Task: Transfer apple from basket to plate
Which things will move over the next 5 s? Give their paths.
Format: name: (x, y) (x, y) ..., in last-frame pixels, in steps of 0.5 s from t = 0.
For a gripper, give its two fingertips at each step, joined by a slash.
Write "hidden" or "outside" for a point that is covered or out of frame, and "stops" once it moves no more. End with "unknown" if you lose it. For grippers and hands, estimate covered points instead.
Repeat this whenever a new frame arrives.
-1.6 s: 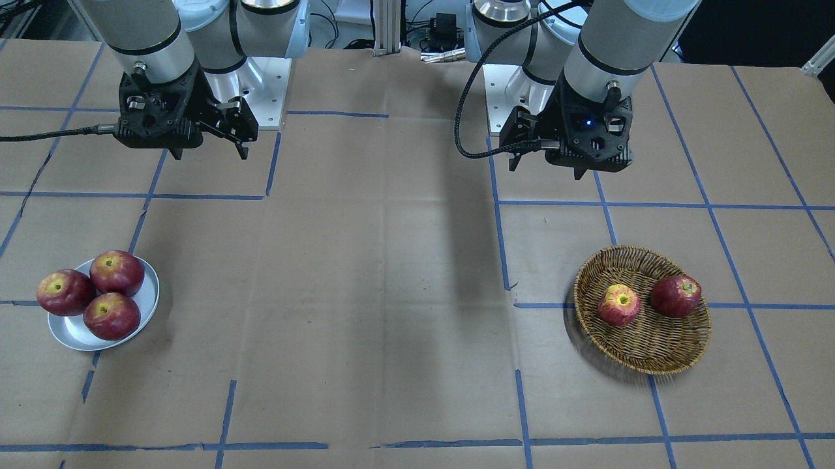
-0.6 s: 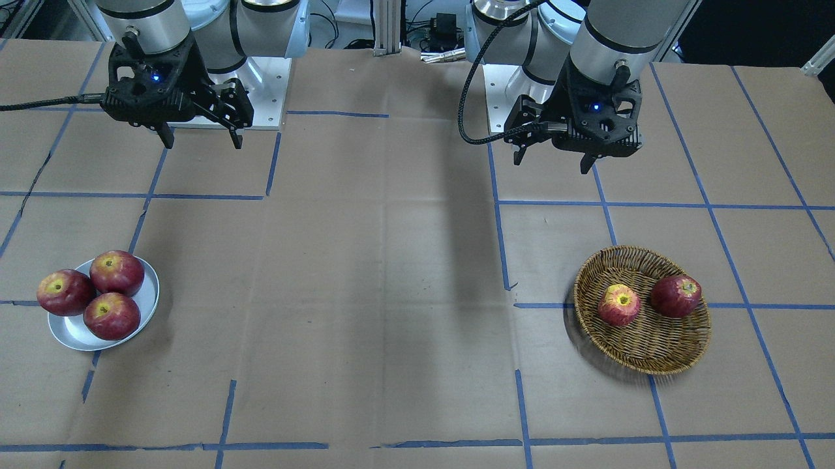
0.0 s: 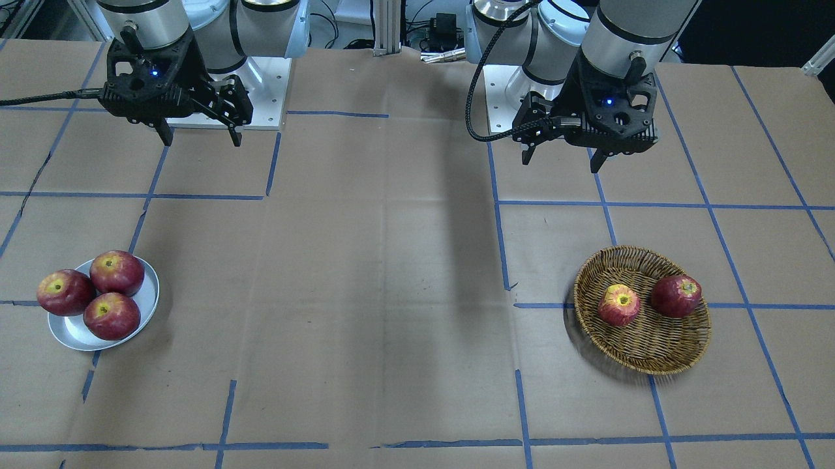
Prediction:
red-yellow apple: (620, 305) (620, 305) (620, 305) (620, 305) (620, 305) (620, 305) (616, 305) (610, 306) (541, 296) (467, 286) (431, 292)
robot's left gripper: (589, 171)/(527, 163) (589, 172)/(527, 165) (599, 197)/(540, 188) (635, 247)/(580, 232) (653, 285)/(602, 269) (643, 310)/(596, 294) (640, 315)/(598, 302) (627, 314)/(599, 306) (544, 296)/(515, 291) (450, 288)/(423, 285) (404, 301)/(377, 299)

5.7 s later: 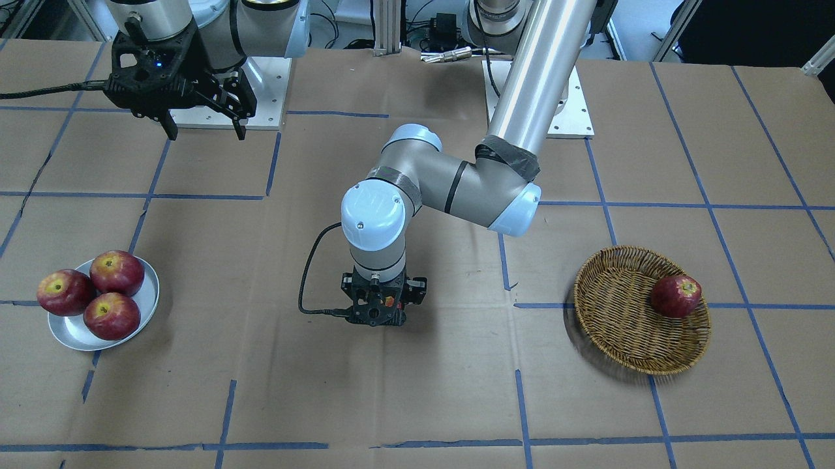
robot's left gripper: (400, 304)/(373, 303) (396, 302)/(368, 300) (403, 298)/(356, 294) (439, 273)/(386, 269) (516, 208)/(457, 200) (556, 174)/(495, 168) (573, 173)/(512, 169) stops
robot's right gripper: (240, 135)/(178, 136) (240, 135)/(178, 136) (240, 135)/(178, 136) (240, 135)/(178, 136) (240, 136)/(178, 136) (263, 166)/(202, 164) (342, 217)/(283, 216) (383, 267)/(329, 265) (399, 299)/(348, 298) (407, 306)/(360, 305) (395, 305)/(364, 305)

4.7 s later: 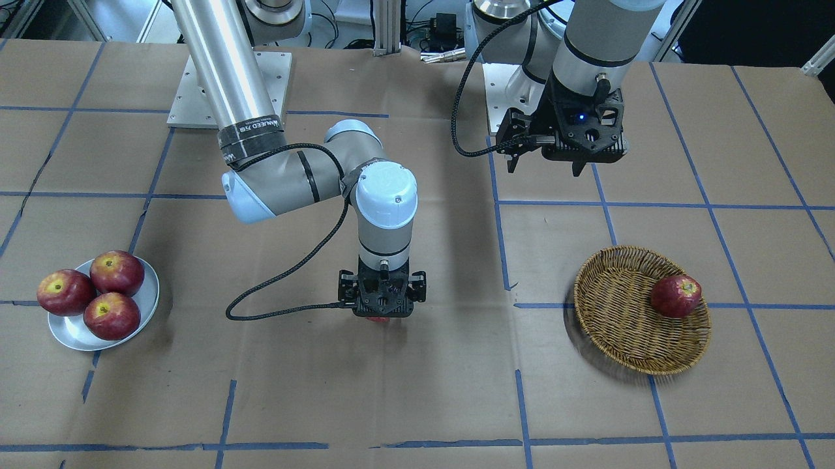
red-yellow apple: (378, 301) (373, 301) (267, 285) (145, 266) (67, 280) (52, 285) (59, 285) (66, 285) (72, 283) stops
robot's right gripper: (404, 304)/(359, 303) (391, 305)/(364, 305) (320, 278)/(288, 278) (182, 261)/(146, 266) (89, 270)/(53, 278) (88, 294)/(54, 303) (94, 288)/(62, 298) (93, 283)/(62, 292) (98, 279)/(62, 289) (95, 269)/(35, 285) (114, 226)/(46, 238)

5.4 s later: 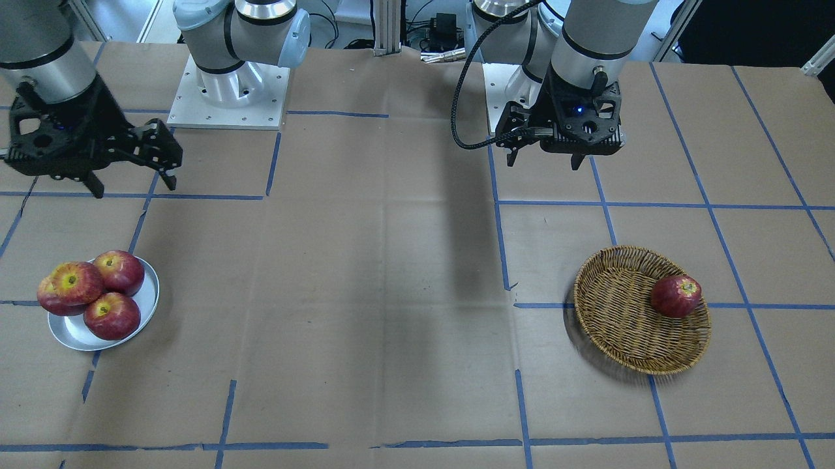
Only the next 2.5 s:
robot's right gripper: (184, 179)/(118, 186) (249, 152)/(186, 153) (243, 153)/(178, 153) (233, 155)/(167, 155) (225, 156)/(159, 156) (225, 156)/(159, 156)

